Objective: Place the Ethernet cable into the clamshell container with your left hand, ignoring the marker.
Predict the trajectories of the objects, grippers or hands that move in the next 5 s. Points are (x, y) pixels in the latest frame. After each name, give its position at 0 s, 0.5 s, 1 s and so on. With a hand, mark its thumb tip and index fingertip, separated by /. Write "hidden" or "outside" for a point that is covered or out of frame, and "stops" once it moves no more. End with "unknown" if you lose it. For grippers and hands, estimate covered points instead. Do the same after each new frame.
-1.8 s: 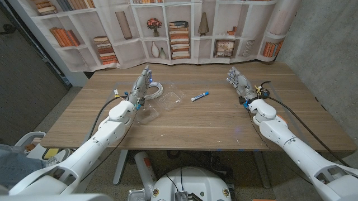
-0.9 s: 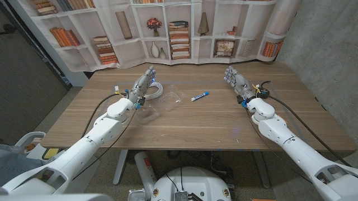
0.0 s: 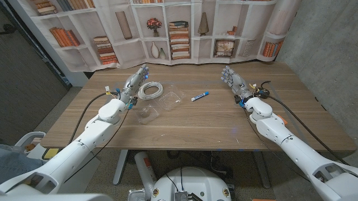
left hand: (146, 75)/(145, 65) (142, 74)/(140, 64) (138, 74)/(138, 65) (135, 74)/(136, 66) (133, 73)/(134, 66) (133, 70)/(131, 66) (137, 69)/(132, 65) (140, 71)/(134, 67) (142, 73)/(135, 67) (143, 74)/(135, 66) (143, 76)/(136, 66)
right hand: (226, 77)/(227, 66) (224, 75)/(225, 65) (223, 75)/(224, 64) (223, 74)/(224, 64) (223, 74)/(224, 63) (224, 74)/(224, 63) (226, 72)/(227, 61) (228, 70)/(229, 60) (230, 69)/(231, 58) (232, 69)/(234, 58) (234, 69)/(236, 57)

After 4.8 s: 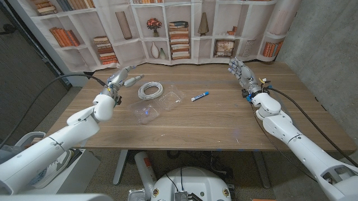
left hand: (143, 75)/(136, 66) (143, 78)/(137, 65) (143, 81)/(138, 65) (143, 83)/(139, 65) (143, 85)/(140, 66) (144, 87)/(142, 71) (144, 90)/(143, 75) (144, 93)/(145, 80) (144, 95)/(146, 82) (145, 97)/(147, 84) (145, 98)/(149, 85)
right hand: (233, 69)/(235, 58) (235, 68)/(237, 57) (236, 68)/(239, 57) (238, 68)/(241, 56) (240, 68)/(244, 56) (241, 67)/(245, 56) (241, 67)/(246, 55) (242, 67)/(246, 56) (243, 68)/(248, 56) (245, 68)/(249, 56) (246, 68)/(251, 56)

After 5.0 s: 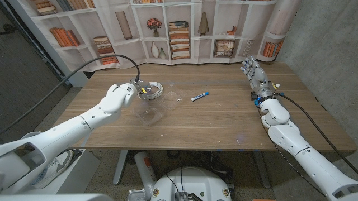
coiled white Ethernet cable: (150, 90) (151, 91) (151, 91) (151, 91) (151, 92) (151, 93) (151, 92) (149, 87) (149, 82) (150, 80) (152, 78)
left hand: (145, 98)/(149, 85) (147, 98)/(151, 86) (148, 99)/(153, 87) (150, 99)/(155, 88) (151, 99)/(156, 89) (151, 98)/(155, 90) (150, 96)/(153, 88) (148, 90)/(152, 83) (148, 87)/(151, 79) (149, 85)/(152, 77) (150, 83)/(154, 75)
right hand: (246, 68)/(251, 56) (247, 69)/(252, 57) (247, 69)/(253, 58) (248, 70)/(254, 59) (248, 70)/(255, 59) (249, 70)/(255, 59) (249, 70)/(256, 59) (251, 70)/(258, 58) (253, 70)/(260, 58) (253, 70)/(261, 58) (250, 70)/(256, 58)

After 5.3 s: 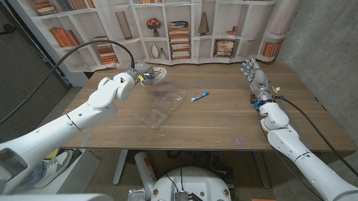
coiled white Ethernet cable: (154, 77) (156, 78) (159, 79) (164, 82) (169, 84) (173, 87) (175, 90) (177, 94) (177, 97) (178, 99) (178, 101)
left hand: (151, 83)/(155, 75) (153, 84)/(156, 76) (155, 87)/(158, 78) (157, 90)/(161, 82) (162, 92)/(166, 84) (166, 95)/(170, 88) (168, 98)/(172, 91) (169, 101)/(173, 94) (169, 103)/(172, 96) stops
right hand: (246, 69)/(252, 58) (243, 68)/(248, 56) (242, 68)/(247, 56) (240, 67)/(245, 56) (240, 67)/(244, 56) (240, 68)/(245, 56) (240, 69)/(245, 57) (241, 69)/(246, 58) (240, 70)/(245, 59) stops

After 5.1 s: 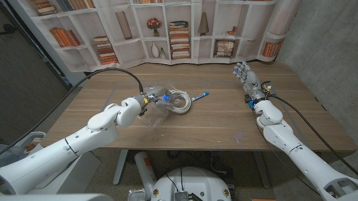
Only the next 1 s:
robot's left hand: (173, 104) (173, 101) (172, 97)

